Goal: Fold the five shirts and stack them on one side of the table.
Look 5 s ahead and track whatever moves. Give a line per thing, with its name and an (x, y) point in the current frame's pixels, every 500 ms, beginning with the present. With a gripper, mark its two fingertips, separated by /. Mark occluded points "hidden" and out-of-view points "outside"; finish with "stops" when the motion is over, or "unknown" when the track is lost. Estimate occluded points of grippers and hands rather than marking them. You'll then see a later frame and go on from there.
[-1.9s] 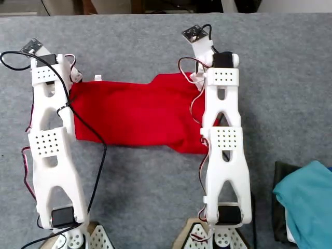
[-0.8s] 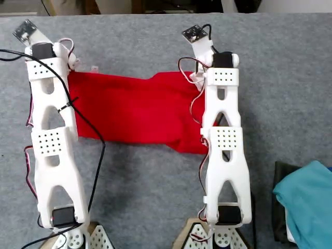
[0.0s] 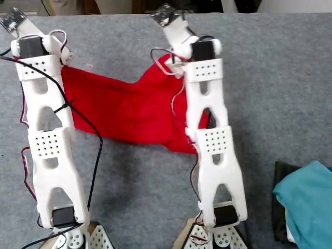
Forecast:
red shirt: (141, 107) (144, 110) (144, 111) (144, 111) (144, 112) (144, 110) (145, 106) (159, 84) (173, 63) (195, 90) (225, 144)
left gripper: (62, 71)/(65, 67) (69, 80)/(73, 77) (71, 88)/(74, 84) (70, 88)/(74, 84) (70, 88)/(73, 85) (70, 88)/(73, 84) (70, 87)/(73, 83) (51, 52)/(56, 49) (33, 17)/(39, 14) (24, 46)/(30, 43) (58, 103)/(64, 101)
right gripper: (179, 73)/(184, 70) (200, 83)/(210, 80) (195, 78)/(210, 78) (186, 81)/(200, 82) (182, 83)/(192, 83) (184, 76)/(189, 76) (184, 60)/(189, 60) (239, 36)/(248, 37) (295, 11)/(307, 13) (327, 59)/(329, 63) (331, 72)/(331, 77)

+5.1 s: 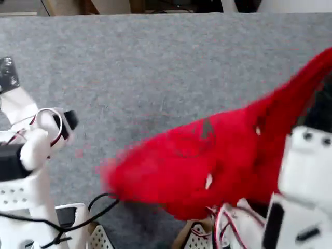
red shirt: (231, 156) (235, 153) (238, 150) (232, 142) (220, 132) (207, 122) (201, 120) (196, 120) (191, 119) (187, 121) (189, 125)
left gripper: (66, 115)/(73, 113) (111, 133)/(117, 131) (155, 150)/(160, 149) (162, 140)/(167, 139) (144, 112)/(149, 111) (126, 84)/(131, 82) (134, 96)/(139, 94) (149, 118)/(154, 116) (164, 139)/(169, 138) (158, 157)/(163, 158) (171, 171)/(175, 173)
right gripper: (331, 72)/(331, 77) (322, 82)/(324, 85) (312, 91)/(316, 93) (307, 96)/(312, 97) (306, 96)/(311, 97) (305, 96)/(309, 97) (290, 96)/(295, 96) (271, 95)/(276, 95) (253, 94)/(258, 94) (249, 93)/(255, 93) (254, 94)/(259, 94)

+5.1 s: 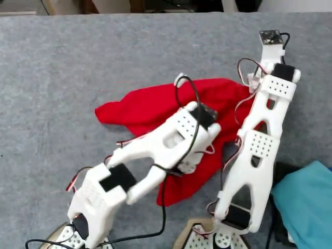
red shirt: (190, 126) (188, 129) (185, 131) (183, 130) (183, 129) (183, 129) (183, 129) (185, 135) (187, 145) stops
left gripper: (174, 173)/(179, 176) (175, 165)/(184, 168) (150, 123)/(166, 123) (132, 99)/(149, 94) (128, 93)/(143, 85) (132, 90)/(144, 82) (153, 97)/(160, 94) (161, 112)/(166, 111) (152, 142)/(158, 141) (134, 132)/(144, 131) (132, 122)/(143, 122)

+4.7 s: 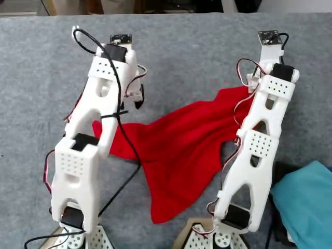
red shirt: (185, 145) (185, 146) (185, 146) (185, 146) (185, 146) (183, 142) (180, 135) (179, 130) (179, 131) (179, 132) (179, 135)
left gripper: (122, 109)/(138, 108) (139, 130)/(147, 131) (137, 110)/(147, 109) (135, 89)/(146, 87) (134, 130)/(147, 132) (138, 123)/(143, 123) (131, 101)/(136, 100) (130, 90)/(136, 89) (130, 92)/(147, 89) (143, 126)/(148, 127) (141, 121)/(147, 121)

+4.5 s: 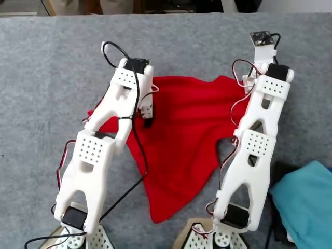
red shirt: (179, 132) (179, 135) (179, 137) (178, 140) (178, 142) (177, 144) (177, 145) (178, 148) (181, 150) (179, 149) (177, 148)
left gripper: (143, 126)/(148, 127) (141, 121)/(147, 121) (140, 116)/(146, 115) (139, 110)/(146, 109) (136, 113)/(143, 111) (134, 115)/(140, 113) (133, 118)/(139, 116) (140, 128)/(145, 127) (139, 135)/(145, 135) (134, 121)/(145, 119) (130, 109)/(145, 106)

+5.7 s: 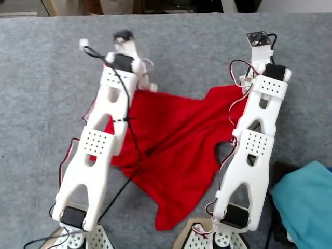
red shirt: (175, 144) (174, 136) (174, 136) (174, 136) (174, 136) (169, 118) (176, 78) (192, 108) (200, 141) (176, 109) (167, 96)
left gripper: (137, 93)/(142, 91) (122, 73)/(135, 66) (122, 82)/(137, 73) (134, 89)/(142, 87) (134, 86)/(139, 84) (115, 51)/(121, 48) (49, 20)/(58, 16) (0, 46)/(0, 42) (23, 103)/(34, 98) (59, 65)/(66, 61) (77, 37)/(82, 34)
right gripper: (250, 94)/(255, 94) (250, 94)/(255, 94) (250, 94)/(255, 94) (250, 94)/(255, 94) (250, 94)/(255, 94) (255, 71)/(261, 71) (303, 26)/(309, 28) (331, 73)/(331, 78) (331, 67)/(331, 73) (241, 6)/(249, 4) (236, 5)/(243, 4)

